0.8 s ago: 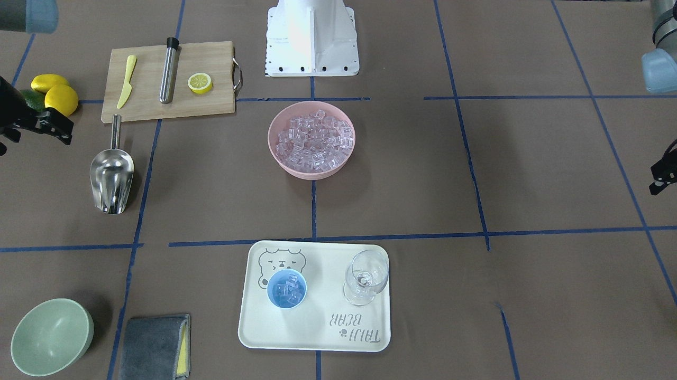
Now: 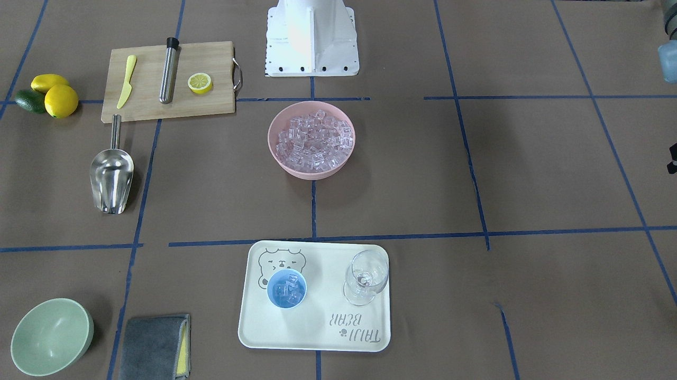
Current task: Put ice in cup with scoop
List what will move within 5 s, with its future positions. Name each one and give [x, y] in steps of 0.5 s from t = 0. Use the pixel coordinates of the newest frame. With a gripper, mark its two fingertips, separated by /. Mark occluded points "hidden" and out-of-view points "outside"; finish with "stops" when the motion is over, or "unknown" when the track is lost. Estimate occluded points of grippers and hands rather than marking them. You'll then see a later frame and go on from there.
robot's left gripper: outside/[668, 171] outside outside outside stops

